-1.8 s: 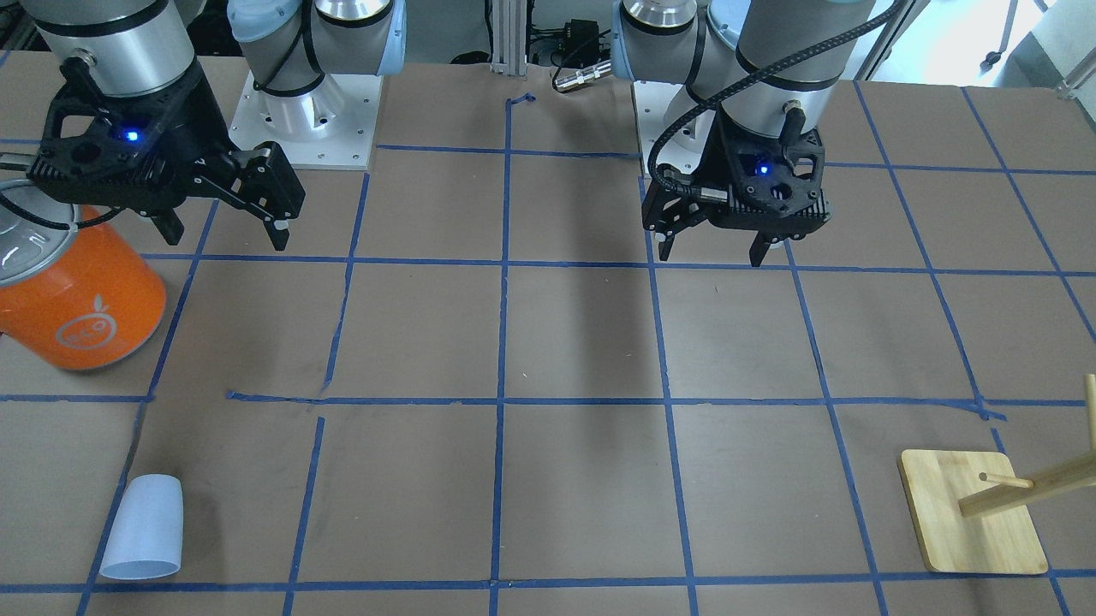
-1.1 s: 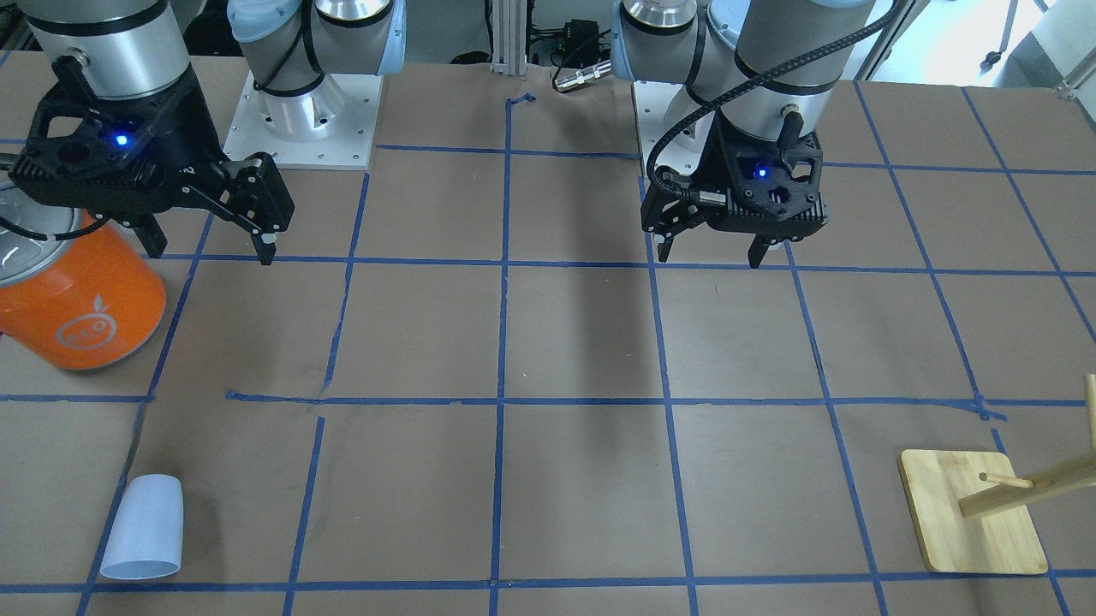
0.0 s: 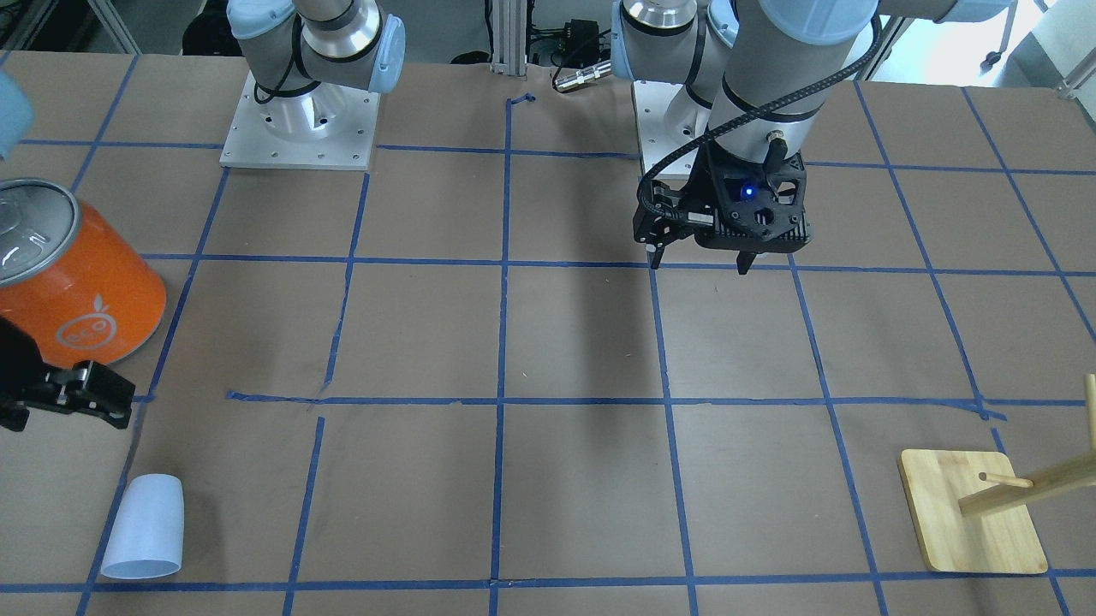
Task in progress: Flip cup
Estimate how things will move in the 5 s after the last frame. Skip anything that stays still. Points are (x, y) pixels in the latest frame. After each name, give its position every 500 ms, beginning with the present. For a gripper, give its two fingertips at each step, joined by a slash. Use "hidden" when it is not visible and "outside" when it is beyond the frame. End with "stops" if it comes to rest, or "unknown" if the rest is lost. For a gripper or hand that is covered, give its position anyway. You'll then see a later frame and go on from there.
light blue cup: (144, 527) (144, 527) (144, 527) (144, 527) (144, 527) (144, 527) (146, 518) (148, 506) (151, 496) hidden hidden
robot's right gripper: (129, 470)/(37, 480) (156, 490)/(71, 511) (163, 514)/(82, 536) (170, 528)/(89, 549) (178, 535)/(99, 555) (182, 537)/(107, 556) (172, 545)/(125, 556) (162, 547)/(134, 552) (184, 512)/(155, 518) (287, 471)/(260, 482) (385, 432)/(362, 447)

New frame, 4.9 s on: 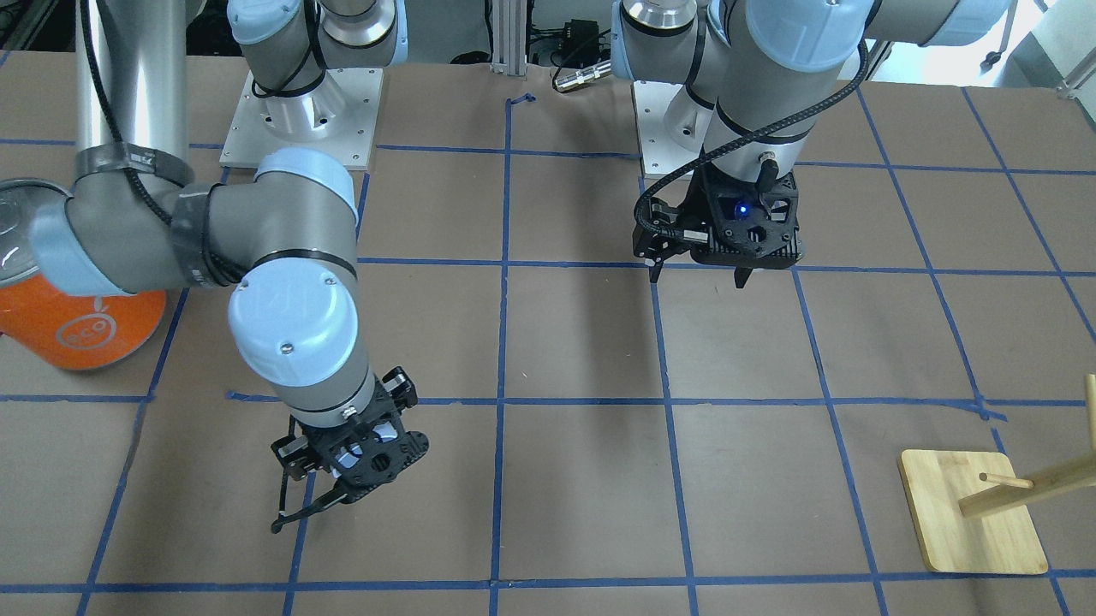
light blue cup: hidden hidden hidden (484, 401) (519, 398) (538, 406) (541, 407) (551, 409) (561, 411) stops
robot's left gripper: (733, 281)/(656, 277) (734, 280)/(656, 275) (733, 280)/(656, 275) (744, 278)/(666, 273) (757, 268)/(679, 263) stops
robot's right gripper: (370, 435)/(346, 451) (444, 408)/(425, 426) (474, 408)/(463, 430) (508, 394)/(505, 418) (545, 390)/(545, 412) (558, 397)/(558, 419) (560, 398)/(561, 419) (570, 392)/(571, 426) (571, 389)/(572, 429) (574, 388)/(575, 431) (555, 362)/(548, 417)

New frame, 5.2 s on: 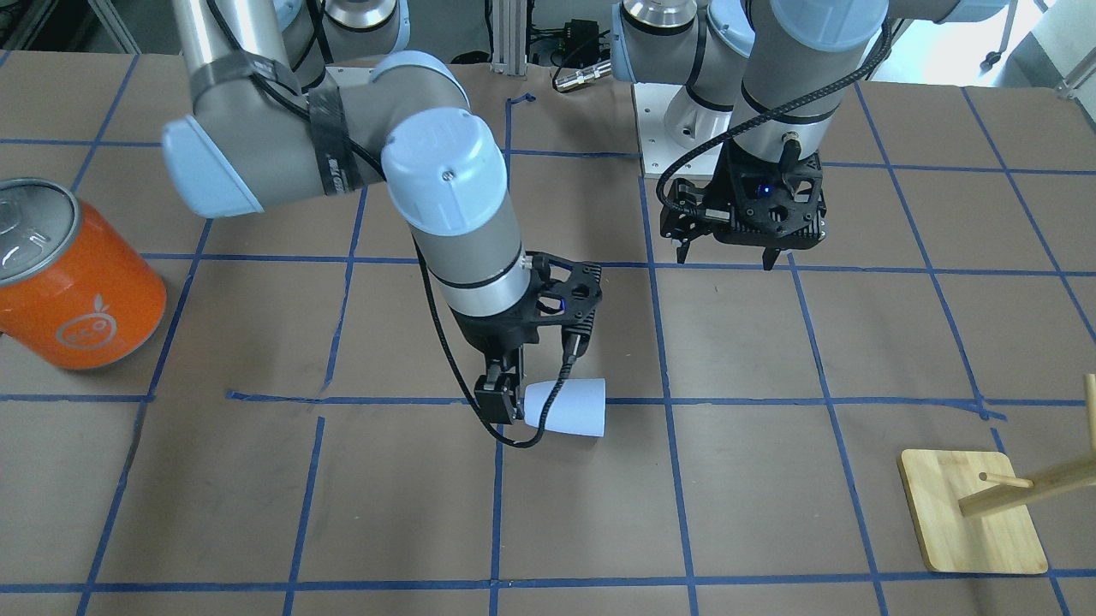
robot's left gripper: (761, 265)/(683, 259) (760, 265)/(682, 259) (758, 268)/(680, 262) (739, 272)/(662, 262) (733, 303)/(658, 288) (702, 358)/(639, 336) (648, 392)/(597, 366) (621, 406)/(576, 381) (604, 400)/(563, 376) (582, 399)/(549, 376) (559, 389)/(551, 383)
robot's right gripper: (527, 347)/(514, 405) (429, 316)/(365, 380) (314, 254)/(217, 292) (278, 249)/(173, 252) (272, 252)/(172, 241) (276, 249)/(177, 239) (277, 246)/(177, 237) (280, 240)/(181, 231) (283, 219)/(183, 212) stops

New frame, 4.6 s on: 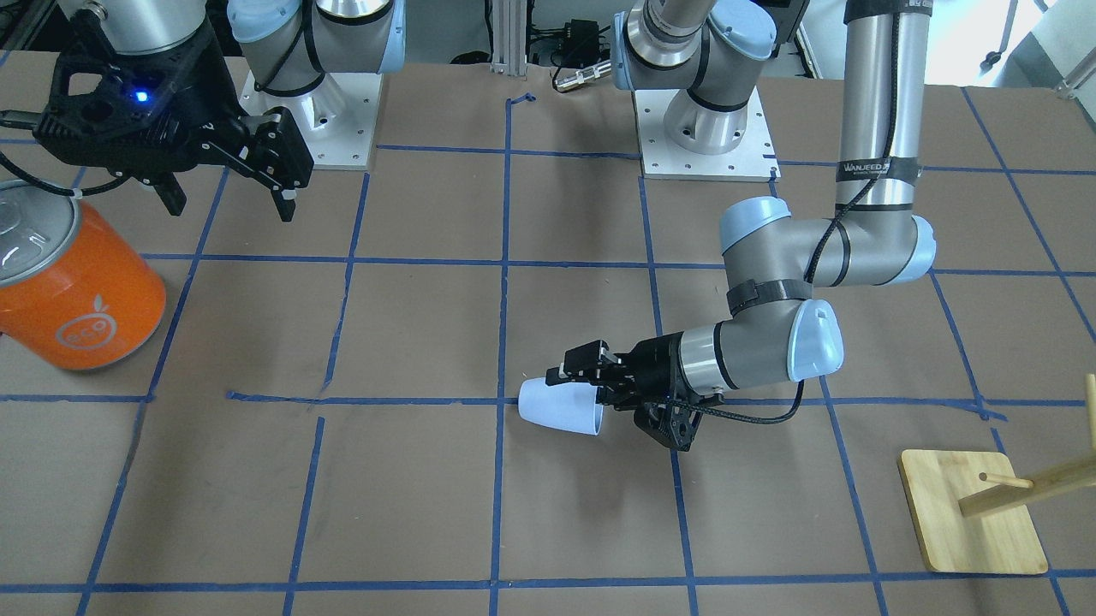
light blue cup: (560, 406) (576, 409) (591, 413) (673, 424) (751, 436) (756, 449) (761, 463) stops
robot's left gripper: (575, 397)/(546, 377) (556, 385)/(554, 384) (573, 392)/(571, 391) (679, 403)/(676, 402) (749, 417)/(745, 417) (753, 434)/(750, 433) (744, 443)/(741, 443) (738, 456)/(735, 456) (736, 460)/(731, 459) (785, 451)/(721, 441) (793, 323)/(705, 313)
robot's right gripper: (285, 215)/(186, 209) (287, 216)/(188, 210) (287, 216)/(188, 210) (286, 215)/(187, 209) (285, 204)/(185, 201) (294, 200)/(196, 198) stops

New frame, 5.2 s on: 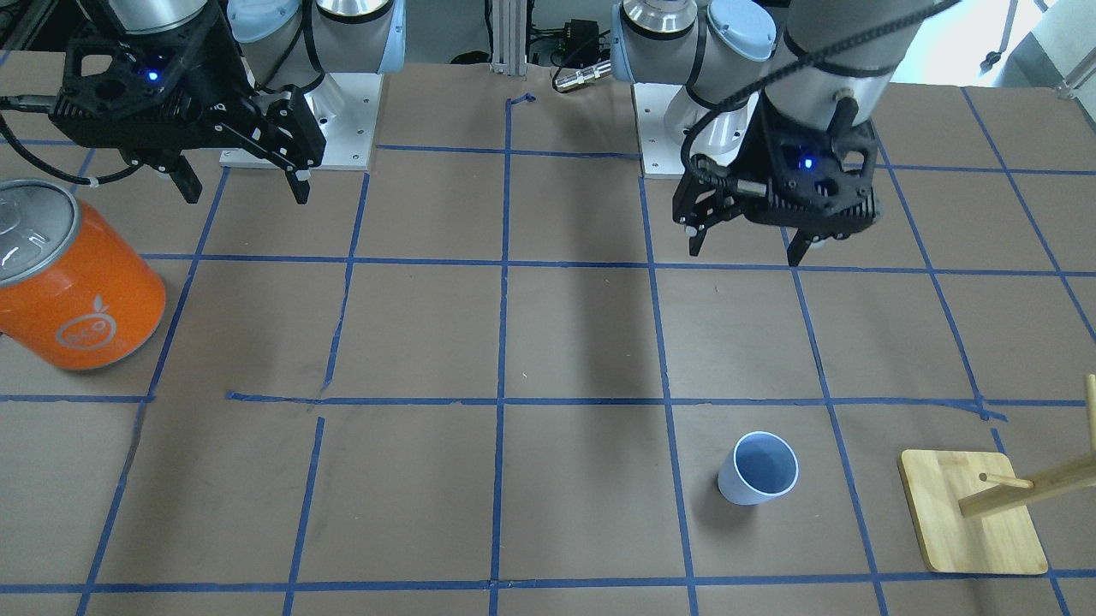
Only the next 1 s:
robot's left gripper: (787, 264)/(698, 255) (785, 196)/(696, 187) (780, 199)/(692, 191)
robot's right gripper: (300, 198)/(202, 197) (309, 204)/(213, 204) (317, 212)/(222, 213)

